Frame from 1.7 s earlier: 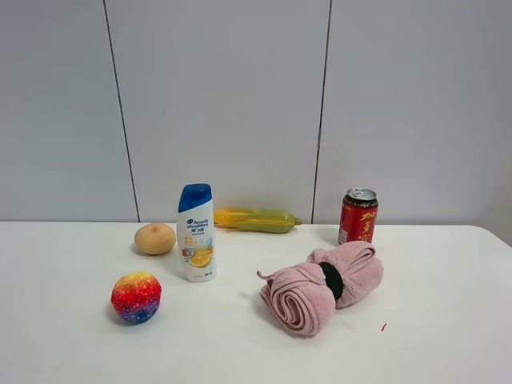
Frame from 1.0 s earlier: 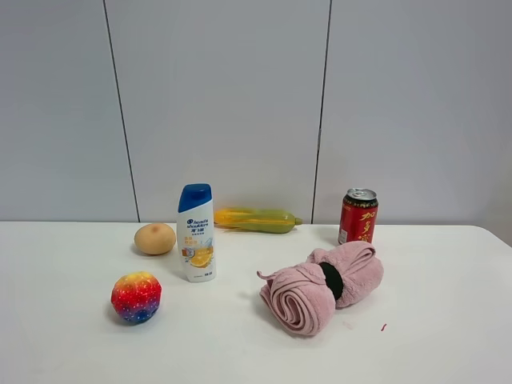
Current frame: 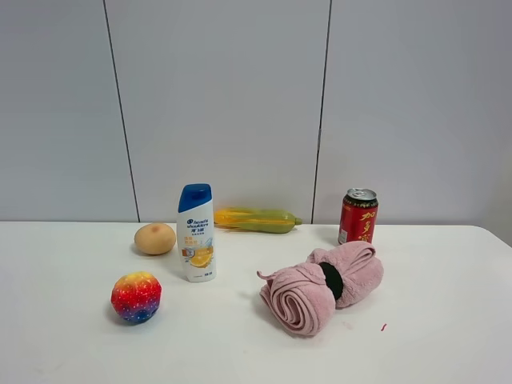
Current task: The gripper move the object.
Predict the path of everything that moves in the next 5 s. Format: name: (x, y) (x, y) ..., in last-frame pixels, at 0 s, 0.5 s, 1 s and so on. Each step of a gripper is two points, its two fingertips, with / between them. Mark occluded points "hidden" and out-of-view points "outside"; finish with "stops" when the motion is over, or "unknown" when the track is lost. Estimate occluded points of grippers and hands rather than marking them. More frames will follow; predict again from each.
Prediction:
black robot gripper: outside outside outside outside outside (460, 149)/(504, 145) (402, 167)/(445, 164) (373, 191)/(416, 187) (369, 198)/(409, 194) (364, 205)/(401, 201) (355, 207)/(392, 203)

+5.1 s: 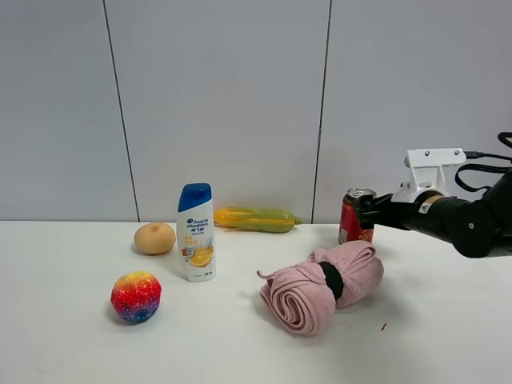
red drink can: (358, 218) (358, 218) (358, 218) (356, 218) (342, 196) (322, 160) (262, 110) (183, 108) (104, 105) (56, 138) (63, 193)
black robot gripper: (354, 206)/(390, 202) (343, 213)/(382, 209) (335, 221)/(377, 217) (336, 225)/(373, 222) (325, 201)/(359, 199) (305, 164)/(340, 161) (241, 110)/(286, 106) (158, 110)/(208, 105) (75, 110)/(130, 103) (24, 140)/(83, 134) (33, 192)/(89, 188)

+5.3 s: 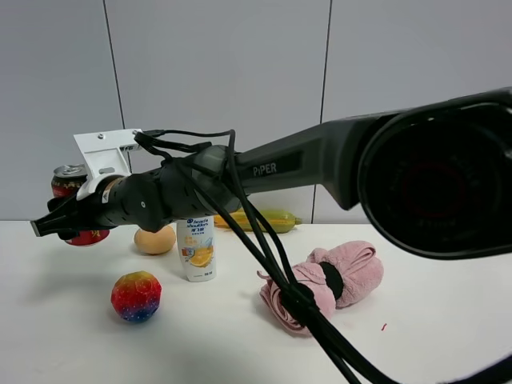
red drink can: (79, 205) (82, 221) (85, 237) (88, 248) (89, 254) stops
black robot gripper: (53, 207)/(104, 202) (57, 224)/(107, 219) (60, 240)/(110, 235) (63, 252)/(112, 246) (64, 258)/(113, 252) (55, 251)/(121, 244) (46, 230)/(124, 223) (41, 169)/(127, 161) (40, 85)/(137, 77) (84, 7)/(168, 12) (190, 32)/(262, 19)

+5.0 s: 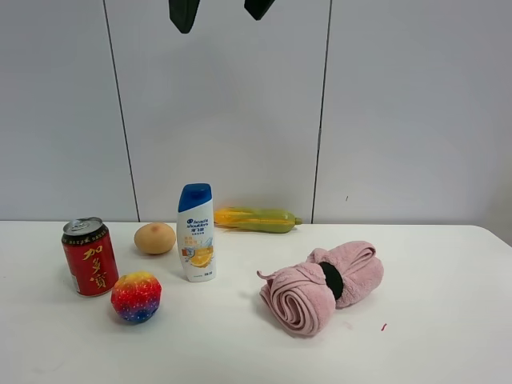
black robot gripper: (184, 31)/(257, 18) (259, 35)/(321, 21) (334, 31)/(395, 24) (431, 91)/(492, 76) outside outside outside outside outside outside outside

